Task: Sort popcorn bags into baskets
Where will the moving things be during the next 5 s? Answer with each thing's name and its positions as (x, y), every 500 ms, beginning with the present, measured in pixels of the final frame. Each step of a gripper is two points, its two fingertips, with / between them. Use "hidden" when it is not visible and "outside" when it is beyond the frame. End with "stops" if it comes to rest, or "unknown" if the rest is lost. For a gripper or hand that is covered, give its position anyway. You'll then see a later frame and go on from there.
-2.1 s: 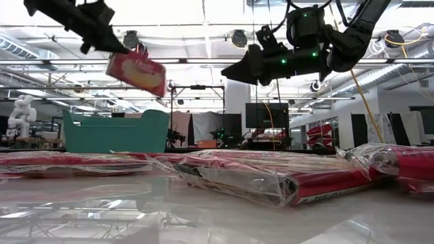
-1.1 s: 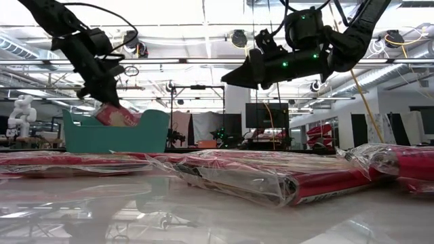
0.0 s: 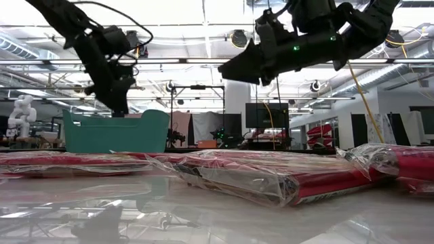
red popcorn bag: (383, 172) (383, 172) (383, 172) (383, 172) (383, 172) (383, 172) (383, 172) (383, 172) (383, 172) (378, 168) (352, 156)
robot's left gripper: (120, 115)/(127, 115) (115, 143)/(118, 144) (115, 140)/(118, 141) (132, 100)/(134, 101) (146, 80)/(148, 79) (145, 83)/(146, 81) (148, 80)/(149, 77) (153, 83)/(154, 80) (153, 83)/(153, 80) (153, 83)/(153, 81) (156, 88)/(158, 86)
robot's right gripper: (218, 71)/(222, 77) (220, 77)/(224, 82) (220, 78)/(224, 83) (223, 86)/(227, 92) (231, 98)/(234, 105) (286, 132)/(279, 135) (353, 121)/(341, 124) (346, 145)/(330, 148) (346, 163)/(333, 164) (327, 166)/(327, 166) (309, 135)/(309, 135)

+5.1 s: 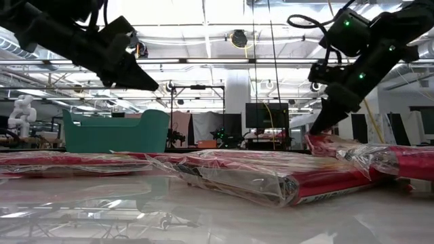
red popcorn bag: (347, 153) (319, 131) (299, 120) (291, 116) (286, 112) (282, 113) (234, 85) (177, 60) (137, 73) (121, 102) hidden
robot's left gripper: (158, 87)/(159, 86) (171, 70)/(173, 67) (210, 70)/(218, 60) (258, 102)/(267, 96) (259, 128)/(267, 123) (257, 124)/(258, 124) (204, 82)/(204, 82) (144, 54)/(144, 54) (114, 63)/(114, 64) (104, 92)/(104, 92) (102, 111)/(101, 111)
robot's right gripper: (311, 132)/(311, 132) (297, 96)/(297, 96) (288, 83)/(288, 83) (287, 79)/(287, 79) (283, 71)/(283, 71) (285, 76)/(285, 76) (286, 78)/(287, 80) (290, 68)/(289, 74) (297, 62)/(295, 70) (304, 70)/(301, 78) (303, 70)/(299, 78)

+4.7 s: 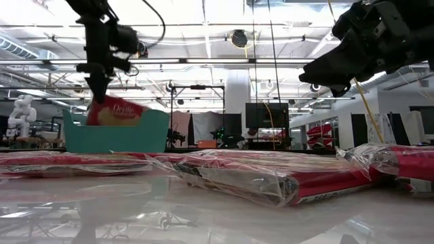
red popcorn bag: (252, 159) (252, 159) (252, 159) (252, 159) (252, 159) (250, 159) (245, 157) (246, 157) (249, 157) (257, 159) (261, 151)
red popcorn bag: (78, 164) (78, 164) (78, 164) (78, 164) (78, 164) (78, 164) (78, 164) (78, 164) (79, 165) (87, 165) (98, 164)
robot's left gripper: (101, 104)/(100, 104) (103, 111)/(102, 113) (105, 103)/(108, 109) (147, 80)/(149, 80) (164, 56)/(166, 55) (169, 62)/(171, 62) (196, 80)/(199, 81) (211, 103)/(215, 113) (207, 143)/(199, 163) (226, 160)/(219, 173) (233, 140)/(233, 141)
robot's right gripper: (303, 70)/(299, 78) (303, 70)/(299, 78) (303, 70)/(299, 78) (308, 77)/(304, 85) (328, 137)/(313, 136) (330, 175)/(317, 166) (310, 160)/(310, 159) (304, 140)/(303, 141) (302, 144)/(296, 142) (298, 140)/(293, 139) (296, 121)/(291, 121)

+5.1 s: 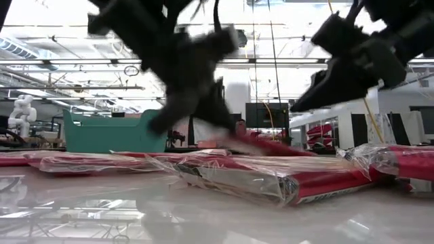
red popcorn bag: (261, 150) (263, 122) (261, 116) (259, 116) (256, 116) (241, 91) (233, 75) (231, 77) (230, 78) (224, 81) (195, 78)
robot's left gripper: (236, 123)/(236, 124) (240, 75)/(240, 75) (239, 78)/(239, 78) (238, 80)/(238, 80) (237, 81)/(237, 81) (195, 52)/(199, 51) (163, 62)/(166, 63) (193, 50)/(199, 47) (205, 54)/(209, 51) (210, 55)/(210, 54) (179, 54)/(180, 54)
robot's right gripper: (295, 110)/(290, 111) (297, 87)/(294, 88) (301, 107)/(300, 103) (298, 125)/(295, 122) (288, 130)/(287, 129) (273, 97)/(273, 97) (259, 73)/(259, 73) (259, 72)/(260, 72) (256, 72)/(256, 72) (256, 72)/(256, 72) (259, 76)/(261, 77)

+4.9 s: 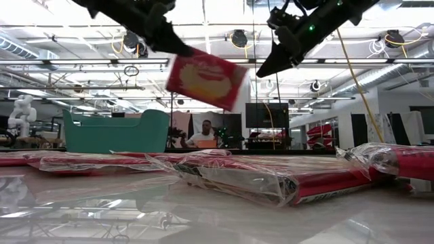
red popcorn bag: (207, 79) (148, 75) (134, 89) (122, 108) hidden hidden hidden hidden hidden hidden hidden
red popcorn bag: (399, 161) (399, 161) (399, 161) (399, 161) (399, 161) (399, 161) (399, 161) (399, 161) (399, 161) (388, 162) (370, 162)
red popcorn bag: (273, 178) (273, 178) (273, 178) (273, 178) (273, 178) (273, 178) (273, 178) (273, 178) (273, 178) (268, 178) (261, 178)
robot's left gripper: (189, 55)/(189, 55) (138, 52)/(138, 52) (125, 70)/(126, 70) (117, 94)/(118, 93) (112, 112)/(116, 112) (123, 107)/(130, 108) (136, 94)/(136, 93) (144, 62)/(144, 62) (166, 54)/(166, 53) (178, 46)/(178, 44) (185, 30)/(185, 28)
robot's right gripper: (257, 75)/(259, 76) (260, 81)/(262, 81) (255, 78)/(256, 79) (251, 69)/(253, 72) (249, 65)/(251, 68) (250, 66)/(252, 69) (255, 77)/(257, 81) (266, 74)/(267, 81) (316, 48)/(311, 60) (432, 21)/(400, 52) (431, 158)/(400, 160)

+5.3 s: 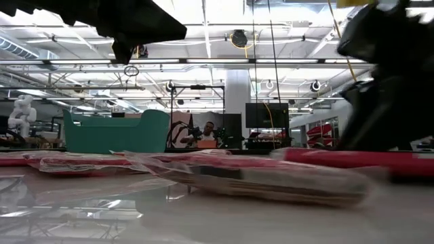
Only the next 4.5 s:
red popcorn bag: (359, 163) (344, 163) (332, 164) (327, 164) (314, 155) (289, 113) (273, 80) (258, 47) (256, 31) (248, 35)
red popcorn bag: (256, 178) (262, 179) (268, 180) stops
robot's left gripper: (186, 34)/(186, 32) (186, 48)/(186, 47) (189, 59)/(190, 58) (189, 61)/(189, 60) (189, 61)/(189, 60) (191, 50)/(193, 44) (199, 58)/(202, 47) (210, 94)/(217, 91) (224, 52)/(228, 48) (211, 46)/(212, 46)
robot's right gripper: (346, 163)/(336, 158) (304, 108)/(298, 107) (409, 141)/(361, 125) (373, 177)/(345, 161) (324, 150)/(324, 149) (295, 78)/(295, 78) (285, 33)/(285, 33) (274, 4)/(274, 4) outside (273, 7)/(272, 7)

